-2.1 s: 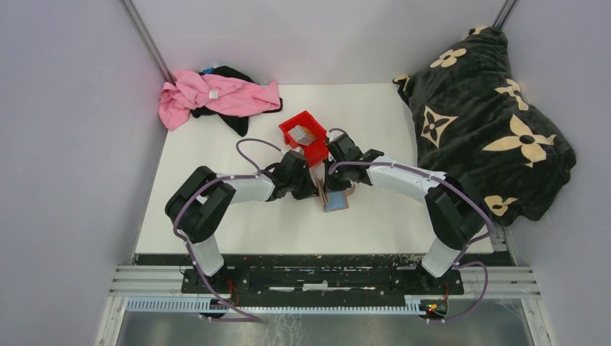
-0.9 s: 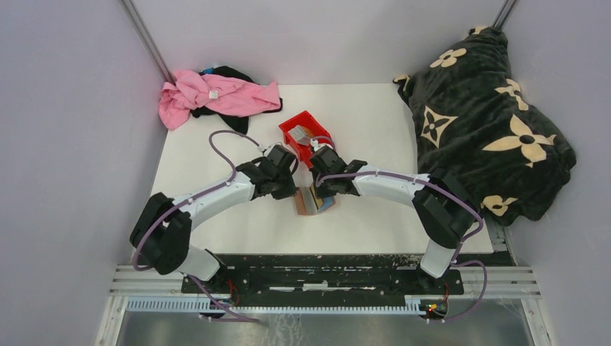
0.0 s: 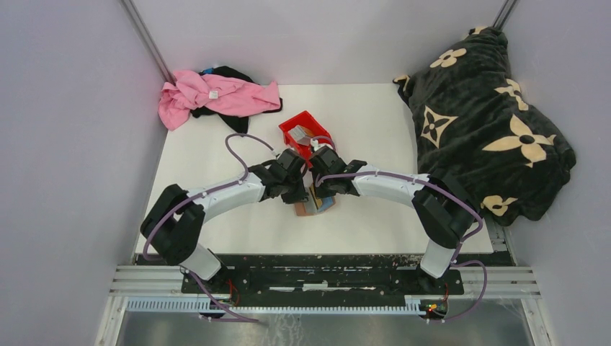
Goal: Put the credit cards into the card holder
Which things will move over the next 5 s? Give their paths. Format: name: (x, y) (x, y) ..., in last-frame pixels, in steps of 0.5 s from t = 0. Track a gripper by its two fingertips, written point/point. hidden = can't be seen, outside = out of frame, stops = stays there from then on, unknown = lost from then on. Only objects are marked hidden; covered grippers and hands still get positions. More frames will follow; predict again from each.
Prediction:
robot's left gripper: (306, 199)/(306, 199) (297, 208)/(297, 208) (296, 210)/(296, 210) (296, 210)/(296, 210) (296, 210)/(296, 210) (296, 210)/(296, 210) (296, 210)/(296, 210) (296, 204)/(298, 204) (299, 195)/(303, 194) (301, 203)/(305, 200) (305, 200)/(311, 197)

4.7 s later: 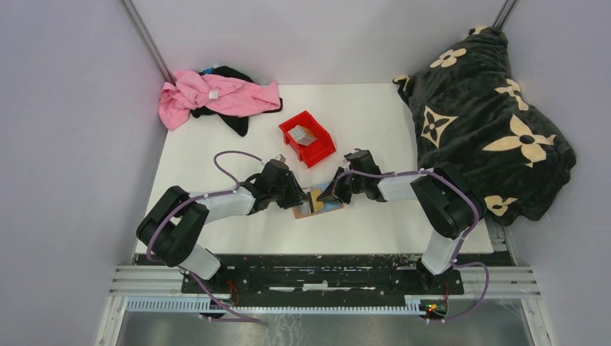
robot's right gripper: (318, 199)/(318, 199) (319, 196)/(319, 196) (317, 195)/(317, 195) (318, 196)/(318, 196) (319, 199)/(319, 200) (324, 200)/(327, 202) (331, 199)/(334, 201) stops

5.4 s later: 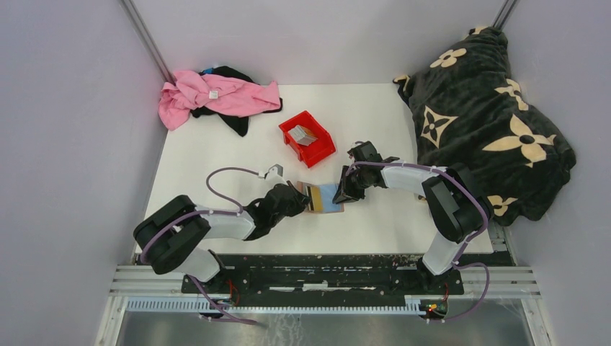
gold card with black stripe: (315, 199) (316, 199) (322, 197) (328, 196) (330, 197) stops
robot's left gripper: (309, 198)/(309, 198) (310, 198)/(310, 198) (315, 196)/(315, 196) (324, 197)/(324, 197) (320, 199)/(327, 197) (309, 199)/(317, 198) (313, 191)/(316, 190) (315, 194)/(316, 193) (319, 193)/(320, 193) (322, 193)/(323, 193) (306, 189)/(312, 188)
robot's right gripper: (335, 200)/(337, 201) (335, 200)/(337, 201) (335, 201)/(338, 201) (336, 201)/(339, 201) (339, 192)/(344, 193) (338, 180)/(345, 180) (343, 187)/(345, 187) (346, 195)/(346, 195) (346, 198)/(346, 198) (347, 198)/(347, 198) (344, 170)/(351, 168)

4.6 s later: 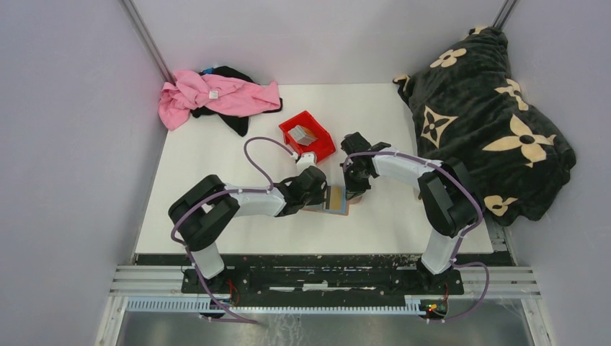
robot's left gripper: (321, 193)/(322, 193) (303, 187)/(309, 185) (285, 179)/(299, 174) (273, 176)/(286, 170) (272, 174)/(285, 166) (273, 172)/(285, 165) (279, 168)/(291, 161) (281, 167)/(293, 160) (278, 164)/(289, 157) (279, 158)/(288, 152) (282, 158)/(291, 153)
robot's right gripper: (347, 197)/(348, 197) (338, 157)/(351, 154) (305, 116)/(325, 111) (300, 129)/(316, 123) (295, 131)/(309, 126) (295, 132)/(304, 130) (297, 134)/(304, 133) (297, 133)/(303, 132) (295, 132)/(308, 129) (296, 137)/(305, 135) (296, 136)/(302, 135)

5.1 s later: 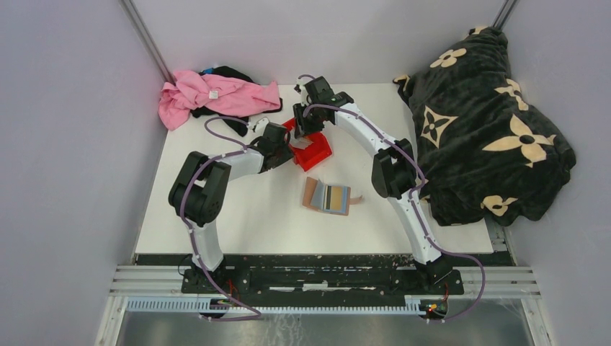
gold card with black stripe: hidden hidden hidden hidden hidden (303, 136) (306, 134) (310, 132) (317, 159) (313, 189) (310, 188)
robot's left gripper: (282, 159)/(291, 154) (283, 159)/(291, 154) (282, 158)/(290, 154) (282, 158)/(290, 154) (281, 158)/(289, 154) (281, 158)/(289, 154) (279, 159)/(288, 154) (272, 153)/(281, 147) (282, 156)/(290, 151) (301, 173)/(307, 172) (306, 183)/(309, 183)
robot's right gripper: (295, 137)/(302, 135) (287, 135)/(301, 131) (293, 135)/(301, 134) (293, 134)/(298, 133) (293, 133)/(296, 132) (292, 130)/(294, 130) (304, 129)/(305, 128) (312, 123)/(312, 123) (321, 149)/(321, 149) (319, 181)/(319, 181) (315, 177)/(315, 177)

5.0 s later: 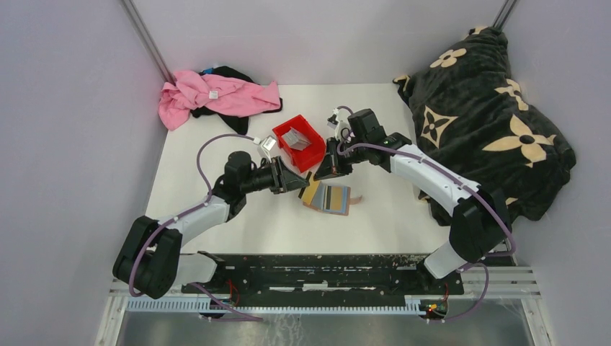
gold card with black stripe: (309, 187) (311, 186) (313, 185) (314, 181) (317, 181) (321, 186) (342, 192) (350, 196) stops
robot's left gripper: (306, 183)/(309, 183) (310, 185)/(310, 185) (307, 180)/(307, 180) (309, 177)/(309, 177) (313, 178)/(313, 178) (311, 185)/(313, 182) (299, 188)/(302, 186) (302, 192)/(303, 191) (303, 194)/(305, 193) stops
robot's right gripper: (315, 177)/(315, 177) (318, 176)/(319, 176) (318, 174)/(329, 176) (318, 175)/(326, 178) (320, 178)/(322, 180) (324, 182)/(324, 182) (347, 189)/(347, 189) (352, 192)/(352, 192) stops

